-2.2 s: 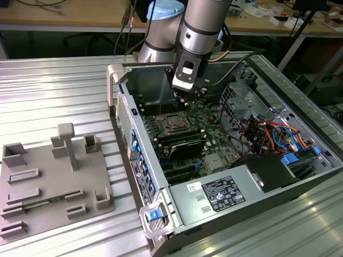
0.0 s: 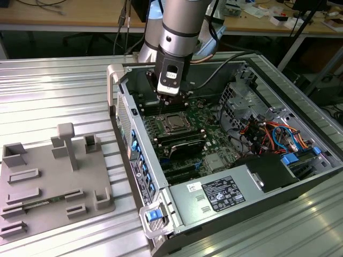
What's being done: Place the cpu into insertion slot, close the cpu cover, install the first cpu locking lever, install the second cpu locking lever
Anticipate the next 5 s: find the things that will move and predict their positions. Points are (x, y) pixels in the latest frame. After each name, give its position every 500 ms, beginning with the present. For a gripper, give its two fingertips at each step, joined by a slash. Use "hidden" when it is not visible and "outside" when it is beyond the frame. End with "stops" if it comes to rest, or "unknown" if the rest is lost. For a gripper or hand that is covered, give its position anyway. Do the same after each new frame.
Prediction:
gripper: (165, 106)/(164, 106) (164, 107)/(164, 107) (164, 108)/(164, 107) (161, 108)/(161, 107) (161, 107)/(161, 107) (160, 107)/(160, 107) (159, 105)/(159, 105) stops

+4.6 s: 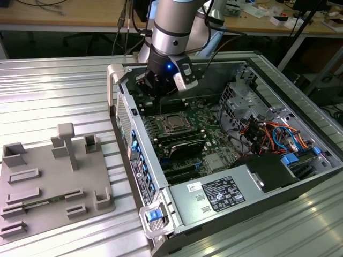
metal CPU locking lever: (161, 108) (161, 108) (163, 108) (167, 109) (169, 109) stops
gripper: (157, 103)/(157, 103) (159, 103)/(159, 103) (163, 102)/(163, 102) (166, 103)/(166, 103) (167, 103)/(166, 103) (168, 103)/(168, 103) (171, 102)/(171, 103) (174, 102)/(174, 102) stops

